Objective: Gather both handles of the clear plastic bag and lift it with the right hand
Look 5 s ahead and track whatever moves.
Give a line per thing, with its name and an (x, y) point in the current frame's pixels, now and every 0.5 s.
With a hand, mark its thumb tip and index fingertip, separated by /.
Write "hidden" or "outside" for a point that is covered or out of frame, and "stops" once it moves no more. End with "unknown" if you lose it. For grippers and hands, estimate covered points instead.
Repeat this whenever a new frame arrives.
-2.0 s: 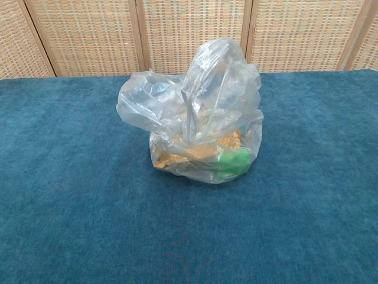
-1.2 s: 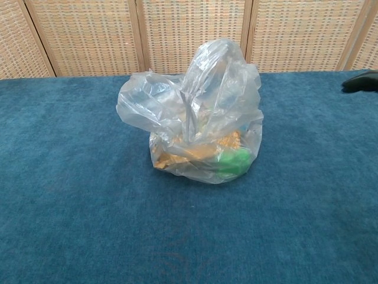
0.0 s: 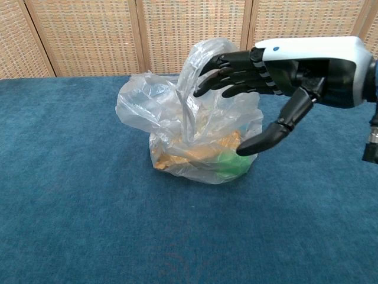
right robot hand: (237, 152)/(200, 75) (178, 112)/(161, 74) (161, 109)/(161, 82) (180, 18)/(142, 30) (195, 0)/(144, 4) (204, 0)/(155, 0) (216, 0)/(169, 0) (224, 0)/(180, 1) (228, 0)/(184, 6) (227, 0)/(182, 12) (223, 0)/(180, 11)
left robot hand: outside outside outside outside outside outside (50, 83)/(72, 22) (108, 106)/(130, 68) (136, 104)/(158, 78) (137, 85)/(150, 68) (130, 60)/(139, 48)

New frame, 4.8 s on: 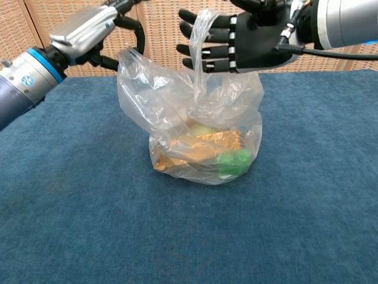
clear plastic bag with groceries: (197, 110) (196, 106) (195, 102) (195, 98) (198, 97) (198, 96) (198, 96) (197, 96) stops
right robot hand: (223, 0)/(179, 12) (222, 0)/(182, 8) (219, 0)/(185, 6) (208, 0)/(186, 10) (203, 0)/(175, 5) (197, 0)/(169, 3) (194, 0)/(162, 0) (191, 0)/(155, 0) (190, 0)/(152, 0) (185, 0)/(147, 0) (179, 0)/(142, 0)
left robot hand: (131, 69)/(139, 57) (128, 47)/(139, 34) (126, 25)/(138, 12) (127, 6)/(138, 0) (136, 2)/(145, 0) (142, 0)/(151, 0) (144, 0)/(152, 0) outside outside outside outside

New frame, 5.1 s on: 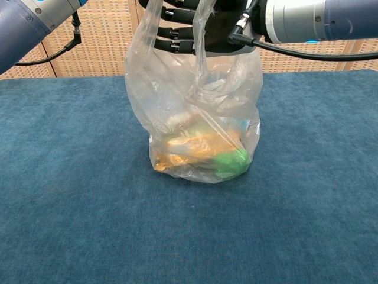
clear plastic bag with groceries: (194, 95) (193, 94) (196, 93) (198, 92) (198, 93) (197, 94) (196, 95) (197, 95) (199, 93) (199, 90) (199, 87)
right robot hand: (178, 0)/(142, 0) (174, 0)/(139, 0) (184, 0)/(148, 0) (202, 0)/(163, 0) (201, 0)/(161, 0) (190, 0)/(149, 0) (190, 0)/(149, 0) (196, 0)/(156, 0) (203, 0)/(164, 0) (202, 0)/(164, 0) (199, 0)/(162, 0)

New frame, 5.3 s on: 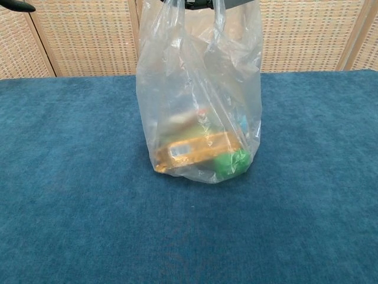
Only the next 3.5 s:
clear plastic bag with groceries: (200, 85) (199, 82) (200, 82) (200, 82) (201, 83) (203, 85) (205, 82) (187, 71)
right robot hand: (198, 0)/(162, 0) outside outside outside outside (192, 0)/(177, 0) outside outside

